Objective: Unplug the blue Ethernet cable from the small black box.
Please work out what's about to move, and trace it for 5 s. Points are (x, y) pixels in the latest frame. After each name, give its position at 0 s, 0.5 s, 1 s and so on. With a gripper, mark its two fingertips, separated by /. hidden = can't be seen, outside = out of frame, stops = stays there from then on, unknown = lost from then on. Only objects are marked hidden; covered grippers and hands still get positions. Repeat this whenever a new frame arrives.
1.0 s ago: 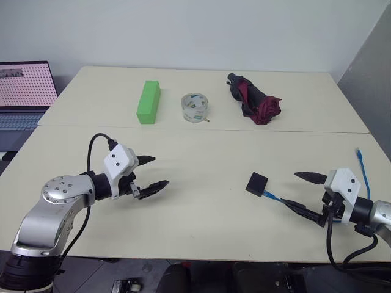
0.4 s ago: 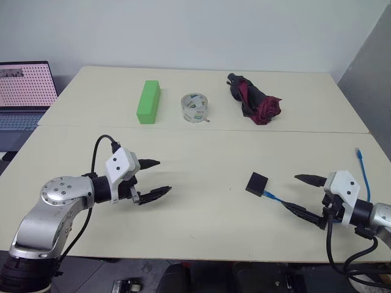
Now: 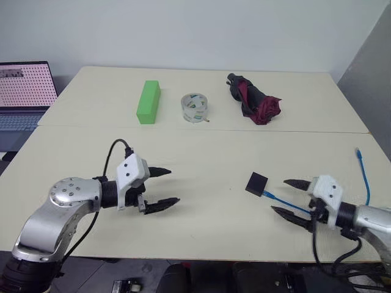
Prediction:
small black box: (257, 184) (257, 184) (255, 183) (237, 175) (216, 167) (206, 165) (206, 168) (206, 174) (207, 176) stops
blue Ethernet cable: (332, 197) (332, 197) (331, 195) (315, 184) (297, 172) (289, 168) (288, 170) (288, 174) (287, 175) (287, 176) (289, 179)
left gripper: (172, 172)/(180, 199) (180, 181)/(187, 209) (182, 180)/(190, 208) (193, 173)/(199, 192) (206, 168)/(209, 179) (211, 169)/(211, 172) (211, 173)/(212, 177) (212, 179)/(212, 182) (212, 180)/(212, 184) (212, 182)/(212, 186) (210, 183)/(210, 187)
right gripper: (283, 181)/(271, 206) (274, 189)/(265, 204) (267, 192)/(265, 196) (250, 179)/(249, 184) (230, 167)/(231, 173) (221, 162)/(223, 169) (221, 165)/(222, 177) (224, 166)/(224, 185) (220, 175)/(218, 190) (219, 177)/(219, 186) (222, 180)/(222, 186)

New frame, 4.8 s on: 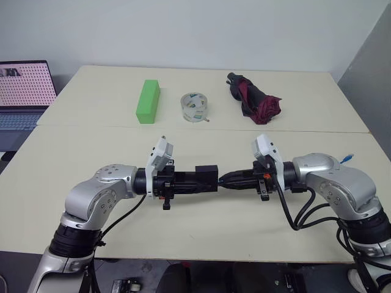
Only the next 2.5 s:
small black box: (207, 178) (203, 180) (200, 180) (196, 178) (171, 161) (129, 141)
blue Ethernet cable: (287, 176) (291, 182) (295, 184) (306, 177) (319, 172) (321, 173)
left gripper: (212, 183)/(212, 186) (208, 184)/(208, 188) (203, 185)/(203, 189) (199, 182)/(200, 186) (173, 163)/(176, 166) (129, 142)/(134, 145)
right gripper: (219, 178)/(219, 184) (226, 182)/(226, 187) (233, 179)/(232, 184) (246, 163)/(245, 167) (250, 149)/(245, 160) (226, 146)/(219, 170)

